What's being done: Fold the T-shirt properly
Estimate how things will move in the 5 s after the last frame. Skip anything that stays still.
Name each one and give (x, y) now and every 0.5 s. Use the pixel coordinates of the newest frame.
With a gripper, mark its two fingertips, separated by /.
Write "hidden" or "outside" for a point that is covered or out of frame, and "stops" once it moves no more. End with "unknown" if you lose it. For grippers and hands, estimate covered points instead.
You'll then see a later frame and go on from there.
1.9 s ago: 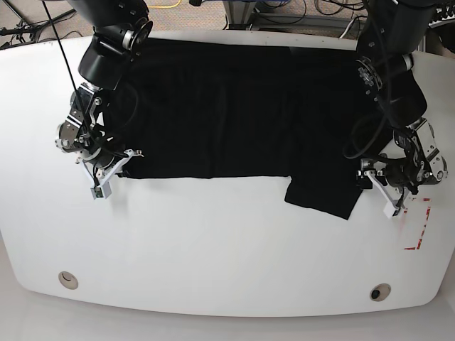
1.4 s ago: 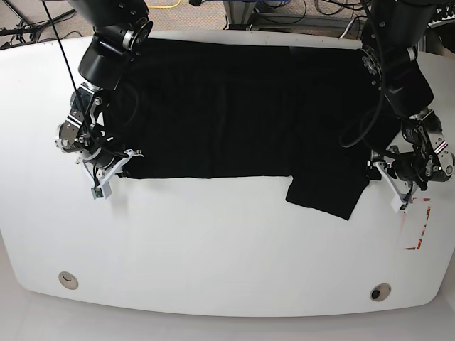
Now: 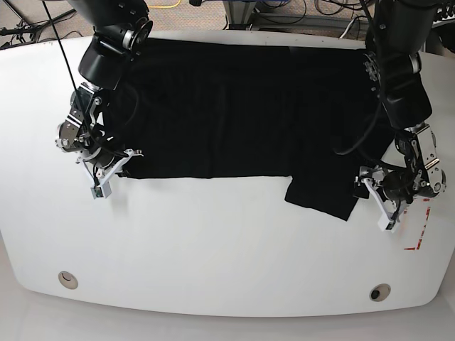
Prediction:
black T-shirt: (253, 117) (252, 117) (252, 117) (252, 117) (253, 123) (255, 128) (255, 118) (255, 107) (257, 97) (257, 82) (259, 82)
robot's left gripper: (373, 201)/(350, 196) (371, 189)/(348, 183) (360, 189)/(340, 184) (338, 190)/(337, 189) (350, 201)/(349, 200) (361, 211)/(360, 210) (370, 194)/(369, 193) (379, 171)/(378, 171) (395, 157)/(394, 156) (401, 128)/(400, 127) (418, 134)/(396, 118)
robot's right gripper: (128, 173)/(127, 173) (128, 172)/(127, 172) (128, 172)/(127, 172) (128, 172)/(127, 172) (118, 169)/(117, 169) (103, 170)/(102, 171) (103, 144)/(102, 145) (109, 122)/(107, 123) (109, 106)/(107, 106) (116, 89)/(114, 90) (126, 88)/(92, 94)

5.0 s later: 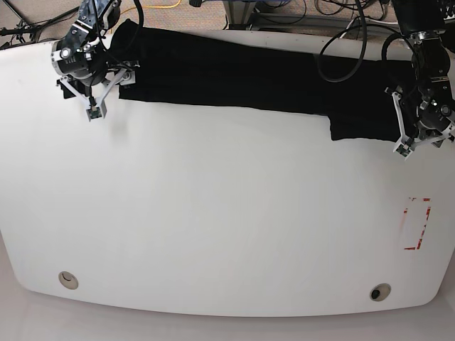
black T-shirt: (259, 82) (262, 84) (264, 86) (267, 88) (261, 103) (256, 118) (253, 123) (253, 123) (253, 123) (255, 125) (256, 127)
robot's left gripper: (418, 134)/(396, 118) (418, 153)/(394, 137) (410, 112)/(404, 108) (402, 109)/(396, 106) (380, 129)/(374, 126) (368, 151)/(362, 148) (385, 181)/(365, 172) (376, 201)/(356, 192) (363, 190)/(344, 183) (366, 188)/(347, 181) (355, 184)/(355, 184)
robot's right gripper: (126, 88)/(92, 94) (142, 106)/(109, 110) (146, 89)/(143, 90) (145, 105)/(140, 106) (124, 121)/(119, 122) (117, 122)/(112, 124) (117, 123)/(112, 125) (119, 125)/(114, 126) stops

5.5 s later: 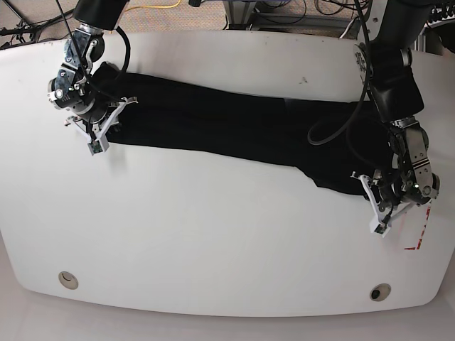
black T-shirt: (257, 129) (258, 130) (257, 127) (256, 126) (255, 125) (252, 125) (250, 124) (250, 124) (250, 124) (250, 124) (239, 124)
robot's left gripper: (367, 198)/(366, 197) (380, 190)/(379, 190) (389, 167)/(388, 166) (404, 170)/(387, 160) (442, 178)/(419, 173) (420, 151)/(399, 147) (403, 170)/(380, 162) (388, 154)/(379, 152) (375, 143)/(372, 143) (374, 141)/(371, 141) (369, 142)/(366, 141)
robot's right gripper: (122, 126)/(117, 127) (125, 127)/(120, 128) (126, 128)/(121, 129) (127, 128)/(122, 129) (127, 129)/(122, 130) (131, 133)/(104, 140) (100, 128)/(69, 122) (97, 111)/(74, 101) (105, 110)/(81, 101) (132, 118)/(110, 112) (134, 111)/(132, 111)

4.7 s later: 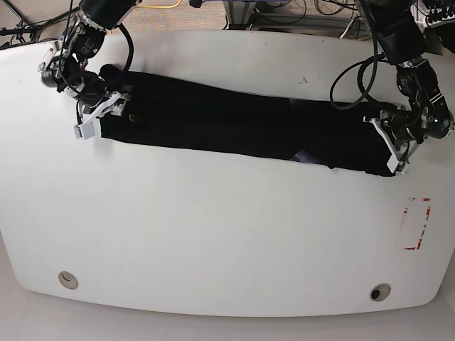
black T-shirt: (250, 124) (234, 124) (232, 127) (233, 131) (235, 135) (235, 134) (236, 134) (235, 133) stops
robot's left gripper: (374, 141)/(371, 140) (361, 144)/(358, 143) (333, 145)/(330, 143) (316, 140)/(313, 139) stops
robot's right gripper: (140, 119)/(121, 115) (123, 112)/(121, 112) (96, 119)/(94, 120) (121, 134)/(118, 135) (170, 136)/(168, 137) (178, 132)/(169, 135) (200, 135)/(171, 142) (223, 141)/(192, 153) (187, 142)/(158, 149) (197, 141)/(167, 156) (178, 121)/(167, 127)

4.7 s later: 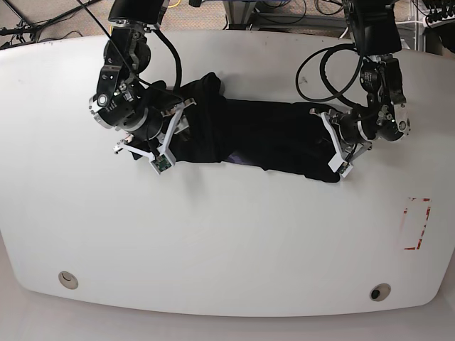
black T-shirt: (233, 131) (233, 131) (233, 131) (235, 131) (236, 131) (237, 131) (237, 131) (237, 131) (241, 132) stops
robot's left gripper: (316, 140)/(313, 139) (316, 140)/(313, 138) (316, 140)/(313, 138) (319, 140)/(316, 138) (320, 138)/(317, 137) (320, 138)/(317, 137) (320, 138)/(317, 137) (320, 139)/(317, 137) (325, 143)/(322, 142) (384, 167)/(360, 160) (371, 149)/(350, 147)
robot's right gripper: (189, 140)/(167, 152) (190, 118)/(180, 123) (228, 126)/(219, 132) (219, 141)/(209, 148) (230, 143)/(222, 149) (231, 162)/(222, 167) (172, 148)/(162, 153) (159, 133)/(150, 136) (163, 135)/(154, 138) stops

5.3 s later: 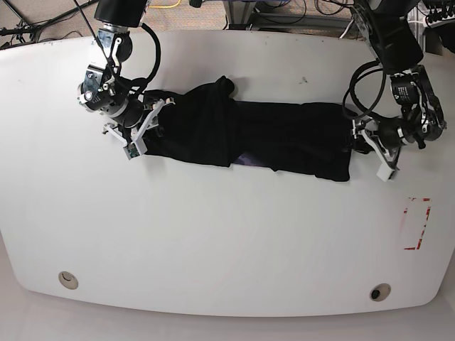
black T-shirt: (244, 132) (244, 132) (244, 132) (245, 131) (244, 131) (234, 133) (215, 135) (205, 134) (196, 129) stops
robot's left gripper: (357, 153)/(338, 151) (342, 152)/(327, 150) (331, 153)/(321, 152) (321, 151)/(320, 151) (325, 164)/(324, 163) (269, 157)/(268, 155) (208, 159)/(207, 157) (194, 157)/(193, 156) (160, 135)/(159, 133) (153, 135)/(153, 133) (154, 148)/(149, 127)

